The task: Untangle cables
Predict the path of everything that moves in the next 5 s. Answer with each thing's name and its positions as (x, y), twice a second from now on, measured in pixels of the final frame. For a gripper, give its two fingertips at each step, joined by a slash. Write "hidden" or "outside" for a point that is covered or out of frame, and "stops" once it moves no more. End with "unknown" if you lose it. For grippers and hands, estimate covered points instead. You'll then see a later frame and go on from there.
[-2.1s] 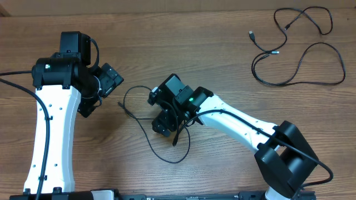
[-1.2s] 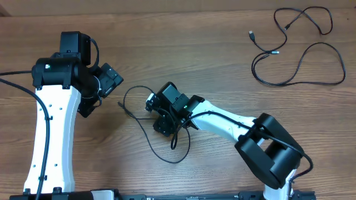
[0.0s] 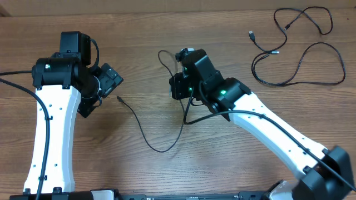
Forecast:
short thin black cable: (160, 108) (174, 92) (177, 93) (177, 89) (177, 86) (176, 92) (175, 99) (174, 104) stops
robot's left gripper: (94, 106)/(116, 84) (94, 106)/(116, 84) (98, 107)/(120, 84) (124, 98)/(153, 88) (123, 97)/(152, 88) (123, 97)/(152, 88) (123, 97)/(152, 88) (123, 97)/(152, 88) (123, 97)/(152, 88) (125, 90)/(153, 81) (110, 103)/(137, 88)
robot's right gripper: (172, 82)/(172, 82) (192, 66)/(192, 66) (194, 69)/(194, 69) (190, 67)/(190, 67) (188, 61)/(188, 61) (188, 62)/(188, 62) (189, 63)/(189, 63) (178, 65)/(201, 64) (175, 69)/(203, 68) (175, 79)/(203, 77) (174, 84)/(201, 81)

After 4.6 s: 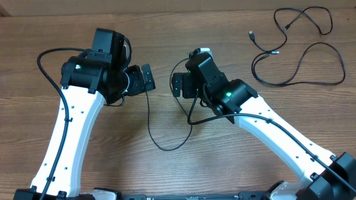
short thin black cable: (174, 104) (174, 104) (174, 104) (174, 104) (174, 104) (174, 104) (174, 104) (174, 104) (177, 101) (180, 96) (180, 97)
robot's left gripper: (125, 93)/(153, 83) (108, 103)/(135, 88) (116, 108)/(139, 99) (138, 111)/(155, 108) (139, 99)/(156, 97) (138, 99)/(152, 98) (144, 99)/(147, 98) (153, 99)/(153, 99) (162, 89)/(162, 89) (169, 76)/(172, 76) (156, 82)/(178, 82)
robot's right gripper: (174, 82)/(202, 79) (174, 84)/(201, 81) (182, 79)/(210, 79) (189, 76)/(216, 77) (188, 76)/(215, 77) (186, 80)/(213, 81) stops

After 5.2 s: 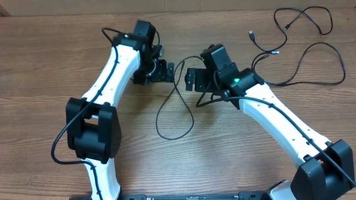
robot's left gripper: (149, 81)/(173, 80) (139, 75)/(165, 70) (142, 80)/(168, 76) stops
robot's right gripper: (188, 79)/(215, 80) (207, 64)/(235, 68) (196, 48)/(221, 51) (201, 63)/(212, 65) (205, 72)/(212, 73) (207, 77)/(207, 77) (207, 80)/(207, 80) (200, 82)/(200, 82) (186, 95)/(186, 95) (185, 94)/(195, 96) (202, 79)/(214, 82)

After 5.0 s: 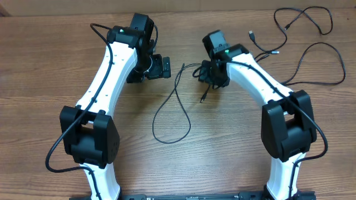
short thin black cable: (178, 103) (178, 103) (175, 104) (171, 107) (168, 109) (169, 109) stops
robot's right gripper: (202, 79)/(214, 82) (205, 87)/(210, 89) (206, 90)/(206, 90) (195, 93)/(195, 93) (185, 100)/(185, 100) (178, 107)/(178, 107) (175, 104)/(188, 106) (176, 103)/(201, 107) (192, 83)/(217, 89) (214, 72)/(238, 82) (216, 72)/(240, 82)

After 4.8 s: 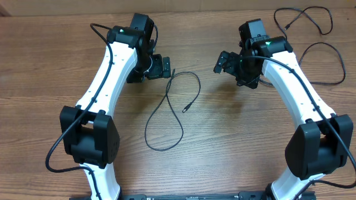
robot's left gripper: (142, 80)/(168, 76) (142, 80)/(168, 76) (142, 80)/(168, 76) (142, 80)/(168, 76) (148, 85)/(173, 77) (112, 94)/(134, 77) (107, 95)/(129, 79) (107, 95)/(129, 79) (107, 95)/(129, 79) (108, 94)/(131, 78) (117, 91)/(141, 78)
robot's right gripper: (216, 71)/(240, 82) (216, 72)/(240, 82) (209, 74)/(233, 84) (204, 75)/(226, 83) (200, 68)/(223, 77) (183, 81)/(205, 86) (164, 99)/(182, 97) (163, 96)/(174, 95) (163, 93)/(172, 93) (164, 95)/(172, 95) (168, 96)/(168, 96)

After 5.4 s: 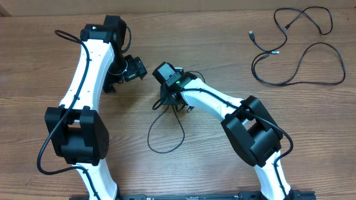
short thin black cable: (175, 111) (181, 115) (183, 116) stops
robot's right gripper: (173, 99)/(173, 99) (182, 103)/(182, 103) (183, 104)/(183, 104) (183, 104)/(183, 104) (183, 104)/(183, 104) (182, 103)/(182, 103) (181, 98)/(181, 98) (182, 97)/(182, 97) (174, 91)/(183, 92) (179, 102)/(188, 103) (177, 103)/(184, 103)

